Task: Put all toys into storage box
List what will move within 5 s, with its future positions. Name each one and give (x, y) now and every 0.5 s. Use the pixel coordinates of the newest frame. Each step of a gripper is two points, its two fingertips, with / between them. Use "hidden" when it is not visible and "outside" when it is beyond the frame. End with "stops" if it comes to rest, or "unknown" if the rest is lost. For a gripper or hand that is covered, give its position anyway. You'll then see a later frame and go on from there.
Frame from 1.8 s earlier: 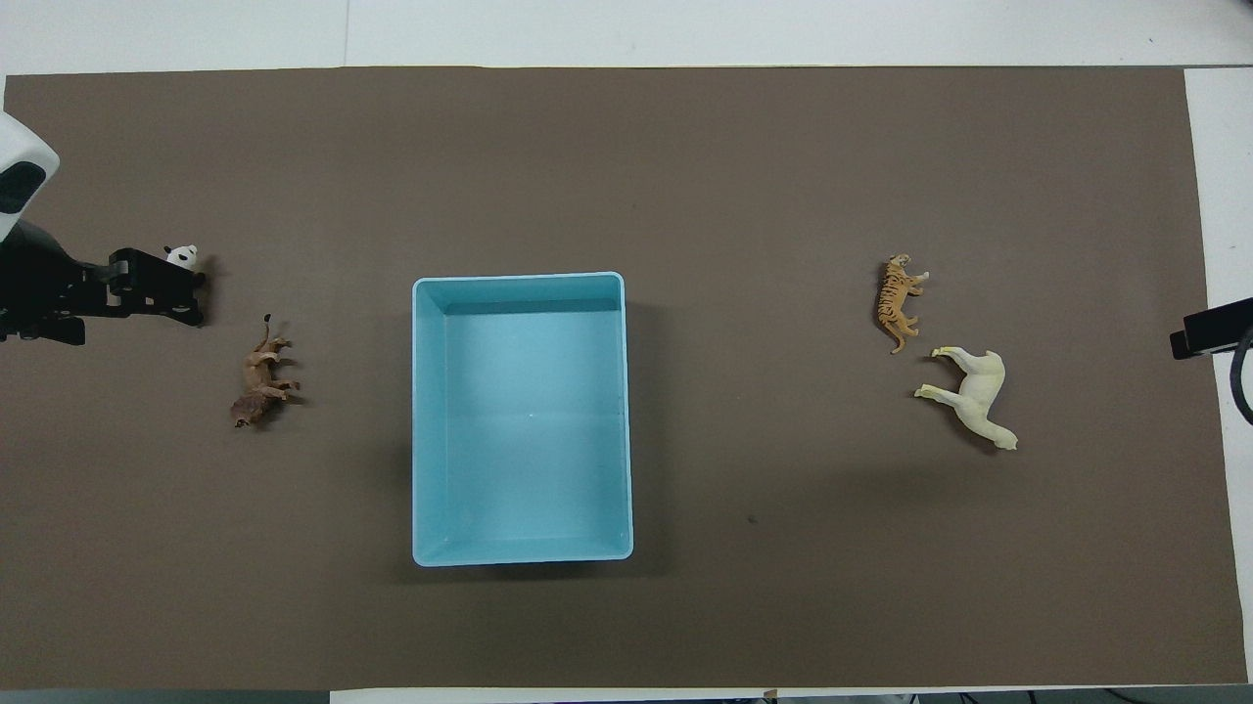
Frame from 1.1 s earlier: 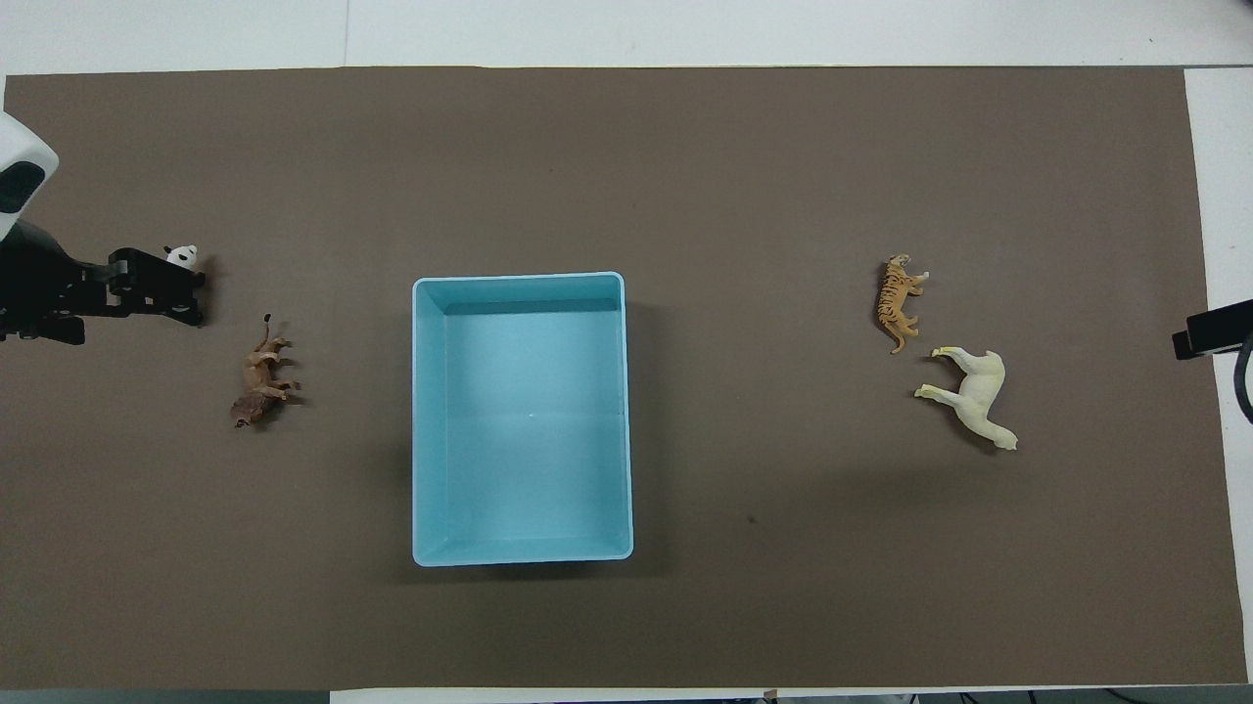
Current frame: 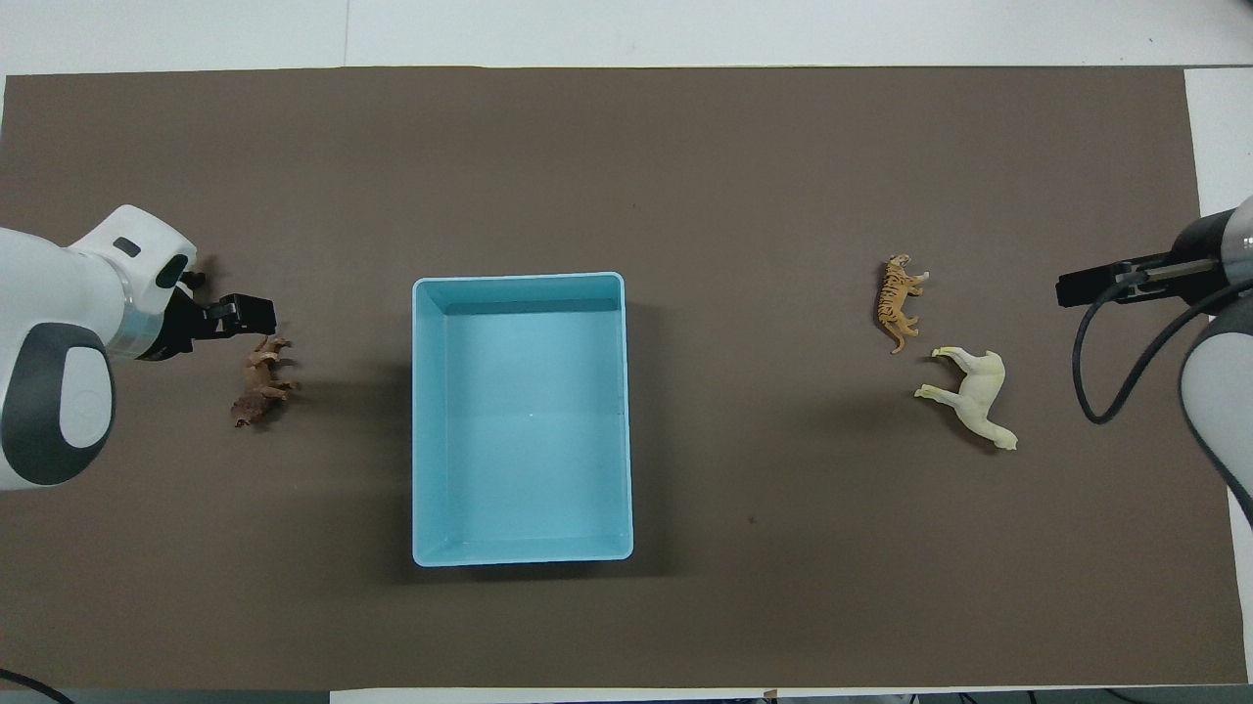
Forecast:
brown toy lion: (262, 381) (262, 381) (261, 382) (255, 377) (266, 345) (359, 350) (452, 387) (497, 405) stops
cream toy llama: (973, 395) (973, 395) (973, 395) (973, 395) (973, 395) (973, 395) (973, 395) (973, 395) (976, 398) (988, 344) (860, 311)
robot's left gripper: (261, 324)/(184, 341) (271, 349)/(203, 370) (284, 357)/(219, 376) (272, 363)/(247, 371) (271, 327)/(245, 336) (431, 317)/(405, 332) (496, 363)/(459, 384) (450, 322)/(377, 361) (247, 297)/(168, 317) (198, 265)/(122, 275) (200, 275)/(128, 276)
robot's right gripper: (1162, 278)/(1066, 292) (1072, 287)/(988, 301) (1030, 291)/(947, 302) (1034, 315)/(953, 319) (1018, 339)/(939, 332) (1026, 370)/(954, 345) (1035, 395)/(967, 366) (1023, 399)/(957, 371) (999, 392)/(965, 381) (1018, 351)/(984, 342) (925, 270)/(889, 257)

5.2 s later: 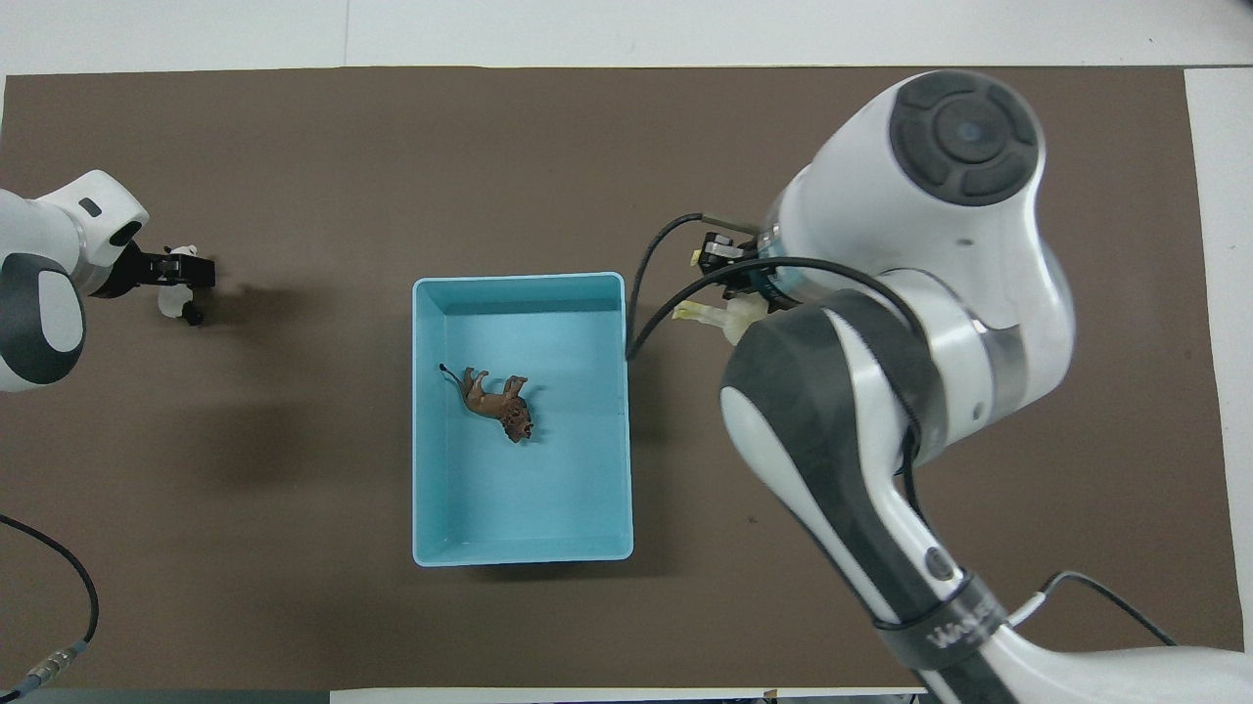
brown toy lion: (497, 405) (497, 405) (483, 414) (485, 418) (486, 418) (482, 422) (477, 427) stops
toy panda: (180, 284) (180, 284) (184, 282) (225, 264) (359, 296) (438, 337) (461, 363) (472, 375) stops
cream toy llama: (748, 311) (551, 355) stops
robot's left gripper: (203, 278)/(132, 279) (198, 282)/(145, 283) (197, 290)/(169, 291) (237, 266)/(210, 273) (365, 284)/(335, 301) (475, 362)/(444, 378) (464, 331)/(394, 373) (273, 314)/(184, 345) (205, 335)/(110, 359) (195, 319)/(98, 339) (173, 320)/(73, 338)
robot's right gripper: (780, 298)/(743, 286) (568, 334)/(534, 316) (570, 344)/(514, 312) (729, 270)/(653, 231) (894, 260)/(823, 219) (928, 320)/(869, 278) (953, 319)/(893, 279) (941, 315)/(880, 285) (937, 313)/(878, 285) (930, 314)/(881, 290) (913, 307)/(893, 298)

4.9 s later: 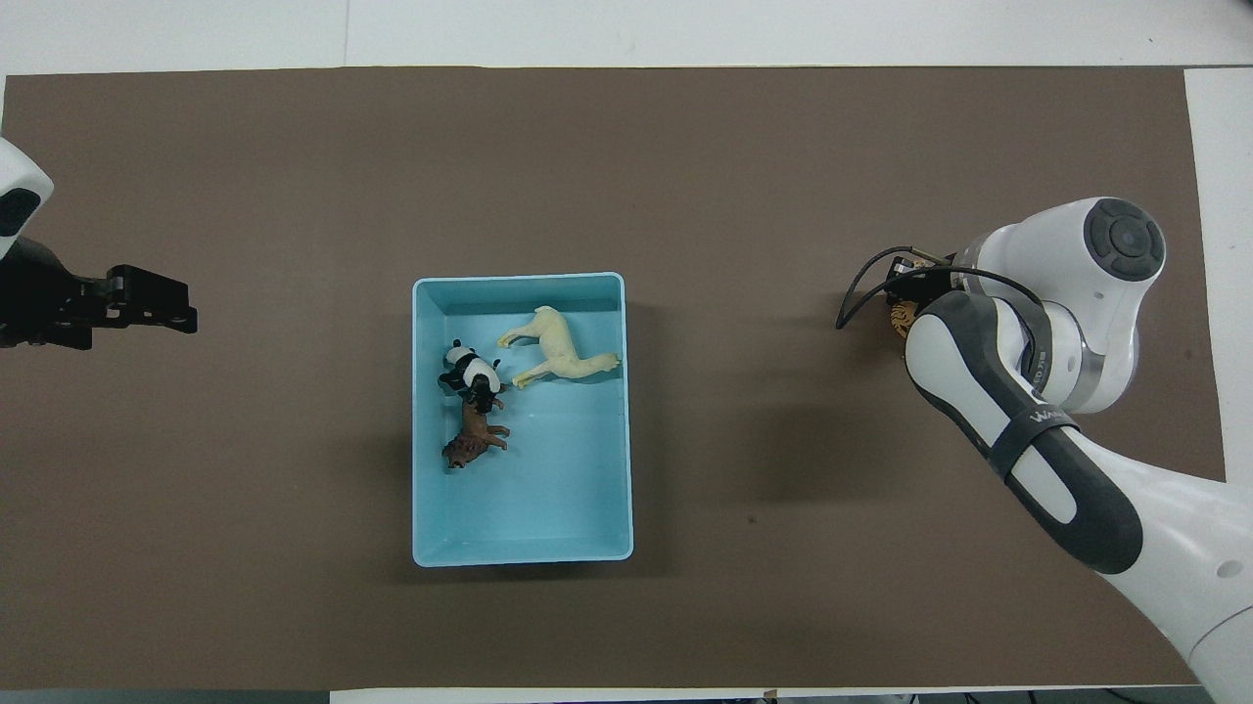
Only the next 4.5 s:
orange toy tiger: (906, 305) (916, 290) (797, 264) (556, 329) (523, 345) (515, 353) stops
robot's right gripper: (916, 309)/(890, 297) (917, 294)/(896, 286) (813, 253)/(788, 240) (561, 316)/(535, 301) (563, 365)/(489, 323) (746, 290)/(656, 262) (1074, 235)/(971, 223) (1238, 294)/(1134, 287) (1185, 315)/(1087, 310) (1192, 303)/(1090, 303)

